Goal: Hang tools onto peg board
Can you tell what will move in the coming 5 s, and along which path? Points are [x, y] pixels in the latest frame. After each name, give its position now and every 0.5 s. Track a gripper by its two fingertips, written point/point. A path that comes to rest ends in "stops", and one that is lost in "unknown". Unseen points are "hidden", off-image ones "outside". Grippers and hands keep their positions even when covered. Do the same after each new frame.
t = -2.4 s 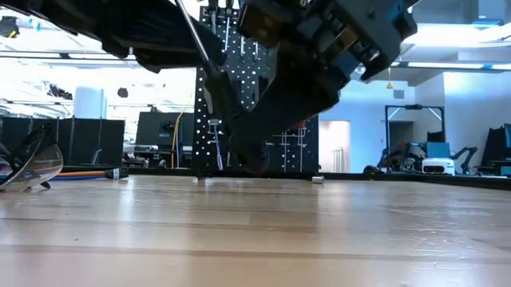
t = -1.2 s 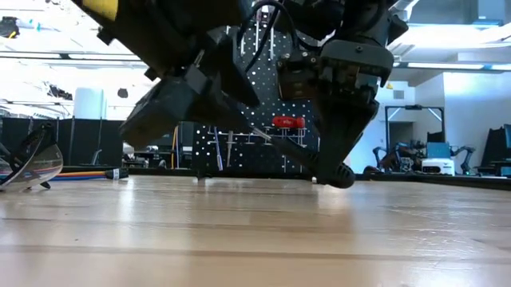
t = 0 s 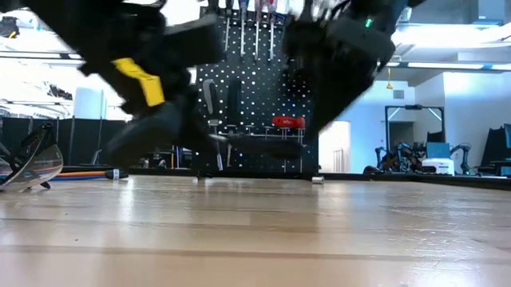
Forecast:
black-handled screwdriver: [250, 144] [226, 72] [217, 18] [216, 12] [214, 6] [214, 5] hidden hidden hidden hidden [284, 21]
robot's left gripper: [218, 151]/[218, 152] [197, 97]/[197, 97] [200, 50]/[200, 50] [204, 37]/[204, 37] [211, 29]/[211, 29] [212, 32]/[212, 32] [211, 10]/[211, 10] outside outside stops
robot's right gripper: [309, 141]/[306, 144] [285, 33]/[285, 55] outside/[262, 2] outside/[255, 22] outside outside outside outside outside outside outside

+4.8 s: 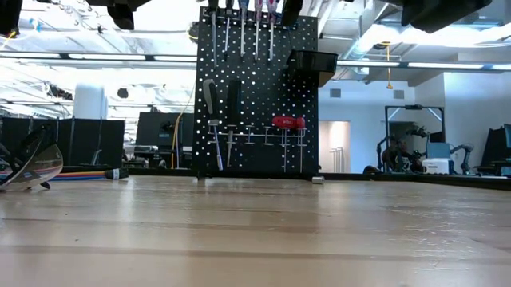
black-handled screwdriver: [291, 10] [272, 38] [256, 64] [253, 81] [248, 81] [241, 71] [242, 68] [247, 88] [246, 102] [248, 109] [252, 116]
robot's left gripper: outside [196, 37]/[198, 35] [195, 68]/[198, 66] stops
robot's right gripper: outside outside [248, 43]/[254, 45] [244, 68]/[250, 67] [246, 73]/[252, 72] [239, 65]/[245, 65] [238, 37]/[245, 37] [241, 74]/[249, 72] [238, 82]/[246, 80] [240, 93]/[249, 92] [243, 101]/[254, 100]

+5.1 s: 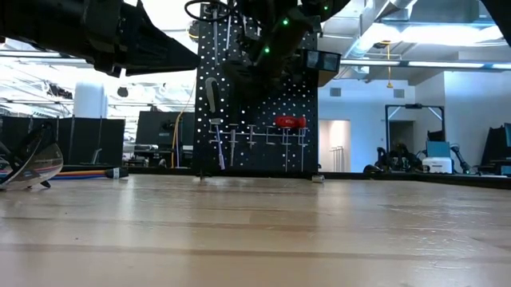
robot's left gripper: [196, 66]/[199, 64] [196, 66]/[199, 64] [196, 66]/[199, 64] [196, 66]/[199, 64] [195, 67]/[199, 65] [193, 64]/[196, 62] [194, 57]/[198, 51] [178, 86]/[182, 81] stops
robot's right gripper: [242, 101]/[254, 99] [239, 85]/[255, 83] [237, 61]/[244, 60] [253, 92]/[254, 92] [243, 77]/[244, 77] [293, 75]/[293, 75] [351, 141]/[359, 139] [314, 171]/[326, 169] [316, 195]/[320, 193] [317, 136]/[318, 137] [314, 19]/[316, 20]

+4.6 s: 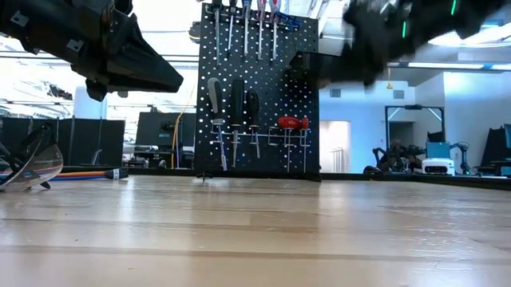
clear safety glasses: [29, 161] [29, 161] [29, 161] [29, 161] [29, 161] [29, 161] [35, 162] [119, 170] [120, 170] [147, 166] [238, 24]
robot's left gripper: [179, 86]/[183, 81] [179, 86]/[183, 81] [179, 87]/[182, 82] [169, 50]/[169, 47] [70, 10]/[57, 4] [71, 113]/[46, 116] [81, 138]/[79, 138] [107, 49]/[107, 49] [88, 146]/[87, 151] [147, 163]/[146, 163] [220, 26]/[220, 26]
robot's right gripper: [312, 94]/[313, 96] [315, 29]/[317, 30] [308, 47]/[315, 49] [312, 7]/[317, 16] [394, 25]/[368, 47] [387, 21]/[364, 43] [393, 14]/[367, 39] [396, 13]/[369, 39] [399, 20]/[372, 45] [394, 22]/[369, 46] [323, 64]/[321, 77]

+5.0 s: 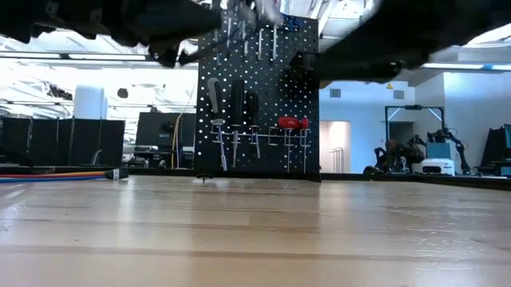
clear safety glasses: [238, 24] [250, 11] [280, 10] [310, 9] [318, 21] [312, 43] [310, 51] stops
robot's left gripper: [220, 26]/[220, 26] outside [260, 23]/[259, 15] [256, 81]/[260, 69] [254, 85]/[259, 74] [254, 86]/[258, 75] [254, 86]/[258, 75] [220, 13]/outside [165, 16]/[165, 15] [148, 44]/[148, 44] [137, 55]/[137, 55]
robot's right gripper: [323, 64]/[321, 77] outside outside outside [309, 28]/[310, 30] [308, 34]/[312, 37] [313, 16]/[322, 26] outside outside outside outside

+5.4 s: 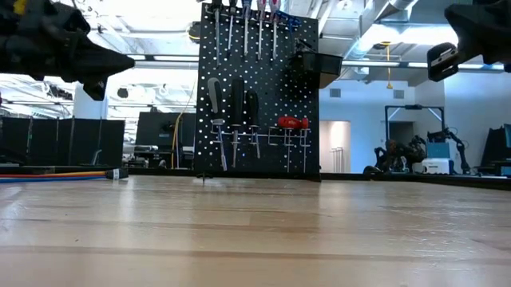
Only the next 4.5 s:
robot's right gripper: [449, 11]/[448, 12] [425, 47]/[424, 47] [403, 80]/[402, 81] [398, 94]/[397, 96] stops

